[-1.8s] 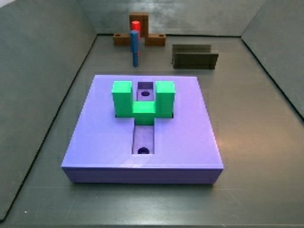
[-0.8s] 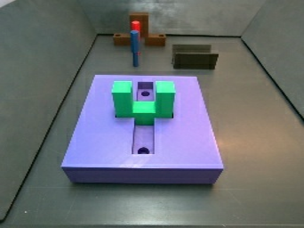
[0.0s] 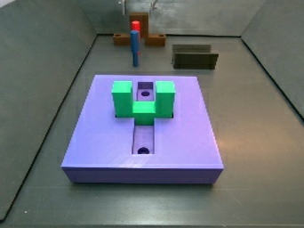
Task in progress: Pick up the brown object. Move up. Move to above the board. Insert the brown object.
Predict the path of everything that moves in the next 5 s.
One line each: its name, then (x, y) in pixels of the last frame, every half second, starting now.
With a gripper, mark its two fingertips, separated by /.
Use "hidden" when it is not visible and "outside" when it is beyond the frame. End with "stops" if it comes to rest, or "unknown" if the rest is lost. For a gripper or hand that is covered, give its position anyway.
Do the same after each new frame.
brown T-shaped block: (139, 31) (138, 31) (138, 31) (138, 31) (138, 31) (138, 31) (140, 11) hidden hidden hidden hidden
gripper: (150, 15)/(125, 13) (149, 21)/(125, 19) (142, 22)/(131, 21) (143, 23)/(132, 22) (143, 22)/(132, 21) (144, 22)/(132, 21) outside outside outside outside outside

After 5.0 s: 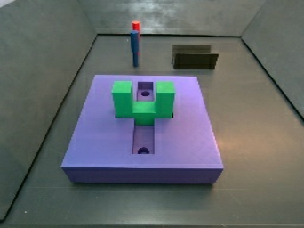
brown T-shaped block: hidden (150, 0) (152, 7) (153, 16) (154, 30) (152, 45) (150, 62) (146, 77) (148, 91) (141, 93) (137, 99)
gripper: outside outside outside outside outside (150, 8)/outside (146, 32)/(145, 21) (144, 50)/(144, 38) (146, 68)/(147, 55) (136, 73)/(139, 61) (133, 78)/(136, 65)

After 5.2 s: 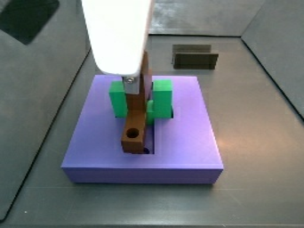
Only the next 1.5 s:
brown T-shaped block: (136, 103) (136, 103) (141, 107) (146, 110)
gripper: (133, 84)/(137, 70) (133, 84)/(136, 70) (144, 86)/(145, 72) (145, 93)/(145, 79)

